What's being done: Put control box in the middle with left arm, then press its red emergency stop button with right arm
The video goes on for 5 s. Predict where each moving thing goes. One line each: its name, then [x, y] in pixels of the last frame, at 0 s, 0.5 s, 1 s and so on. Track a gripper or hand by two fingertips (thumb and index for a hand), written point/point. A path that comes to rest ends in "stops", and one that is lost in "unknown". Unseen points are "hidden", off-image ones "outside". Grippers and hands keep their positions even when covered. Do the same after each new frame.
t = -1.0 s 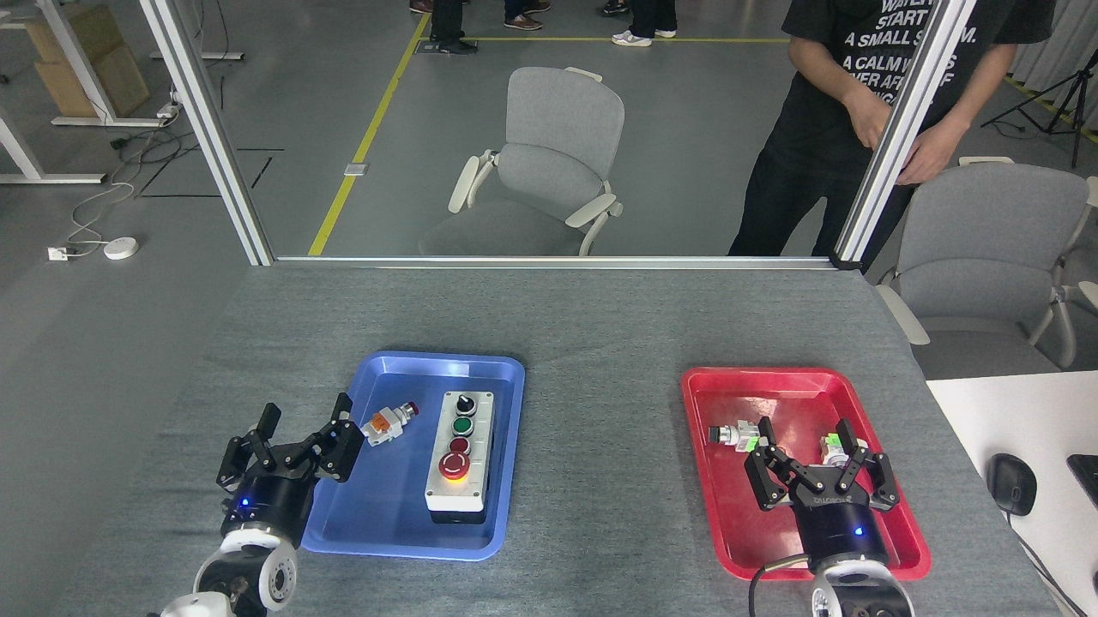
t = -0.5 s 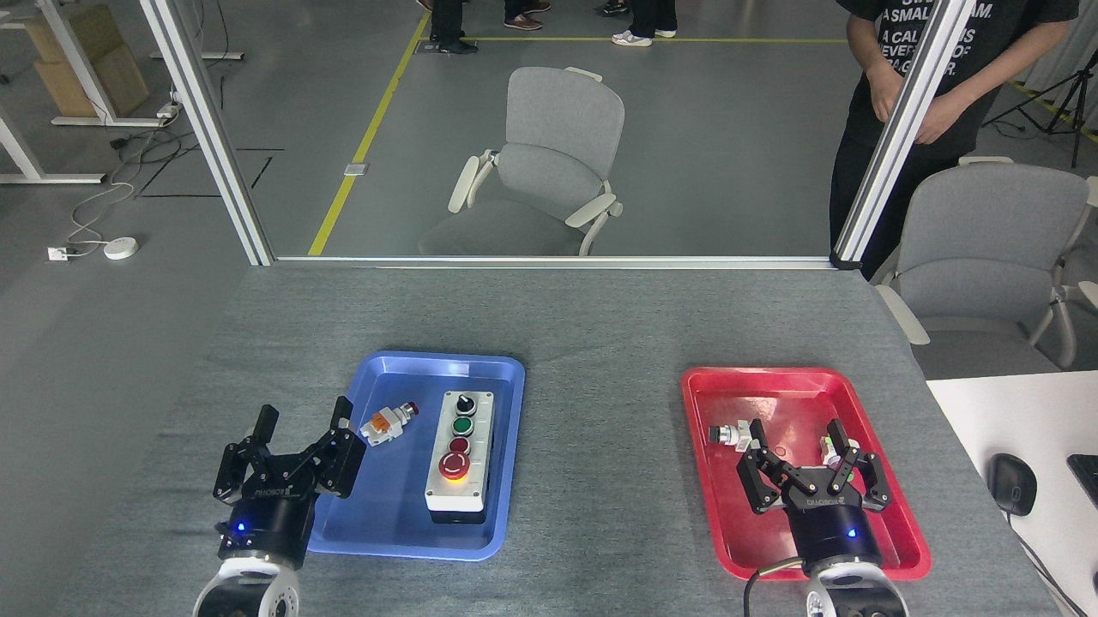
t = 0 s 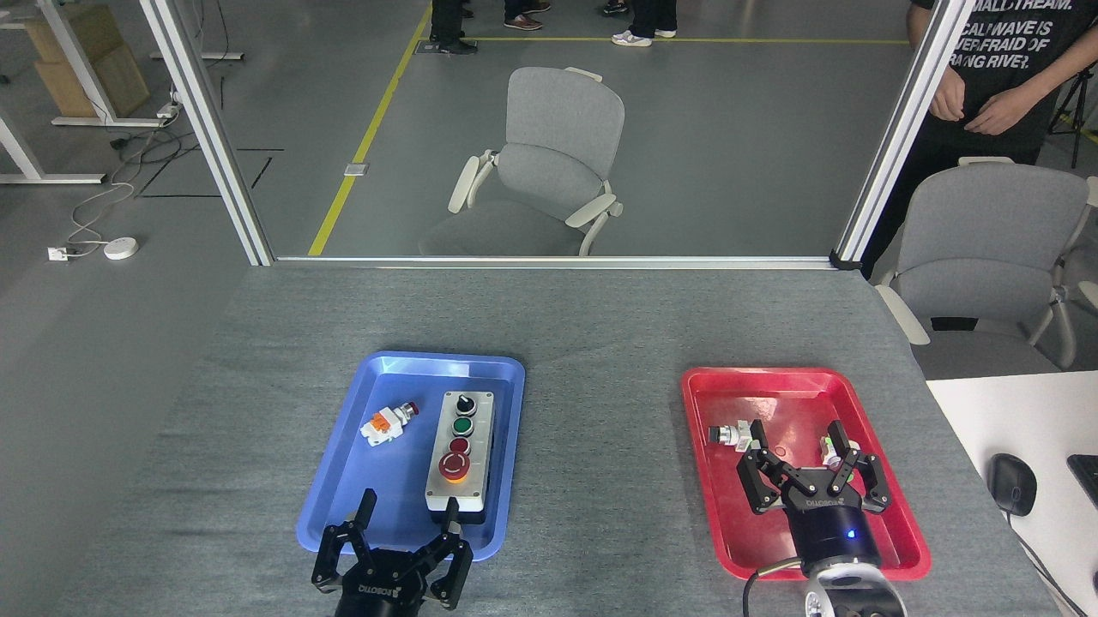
grey control box with buttons: [460, 456] [460, 456] [460, 456] [460, 456] [460, 456] [458, 437] [472, 407] [577, 400] [611, 432] [625, 447] [635, 452]
human hand on the left: [963, 94]/[957, 120] [1046, 144]/[1034, 167] [1041, 161]/[1024, 183] [1053, 170]/[1038, 190] stops
human hand on the right: [976, 113]/[964, 129] [1057, 144]/[1042, 164] [1033, 168]/[1016, 192] stops
robot's left gripper: [368, 491]/[442, 496] [402, 512]/[474, 515] [416, 510]/[485, 514] [420, 495]/[487, 498] [424, 475]/[486, 475] [452, 450]/[452, 450] [463, 417]/[463, 417] [573, 411]/[573, 411] [595, 446]/[595, 446] [602, 455]/[625, 469] [598, 453]/[645, 483]
robot's right gripper: [827, 424]/[757, 424] [826, 421]/[756, 422] [825, 424]/[755, 424] [824, 425]/[754, 425] [818, 424]/[748, 424] [816, 425]/[746, 425] [817, 425]/[747, 425] [818, 425]/[748, 425] [820, 424]/[750, 424] [804, 425]/[735, 426] [804, 426]/[735, 426]

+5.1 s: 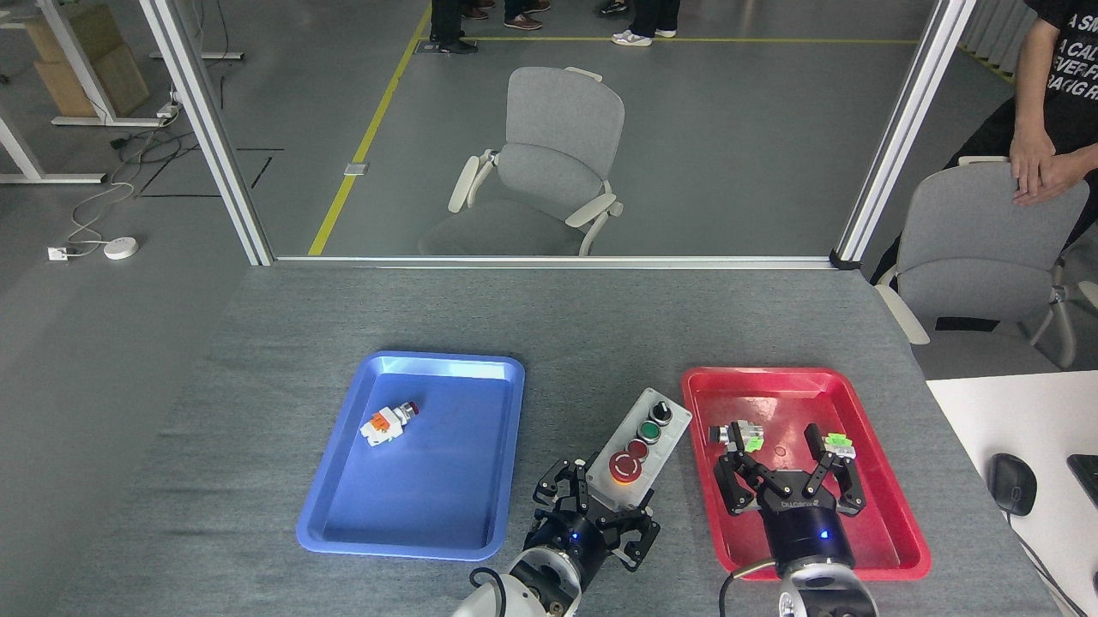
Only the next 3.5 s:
grey control box with buttons: [637, 452] [631, 464] [633, 473] stops
robot's left gripper: [597, 453]/[646, 484] [590, 458]/[643, 492] [600, 468]/[662, 503] [554, 493]/[621, 525] [333, 425]/[406, 432] [240, 407]/[312, 396] [236, 400]/[308, 388] [237, 391]/[309, 379]
robot's right gripper: [804, 426]/[735, 426] [802, 426]/[732, 427] [761, 421]/[714, 424] [660, 442]/[660, 442] [613, 464]/[613, 464] [616, 485]/[616, 485] [666, 446]/[638, 451] [796, 432]/[725, 430]

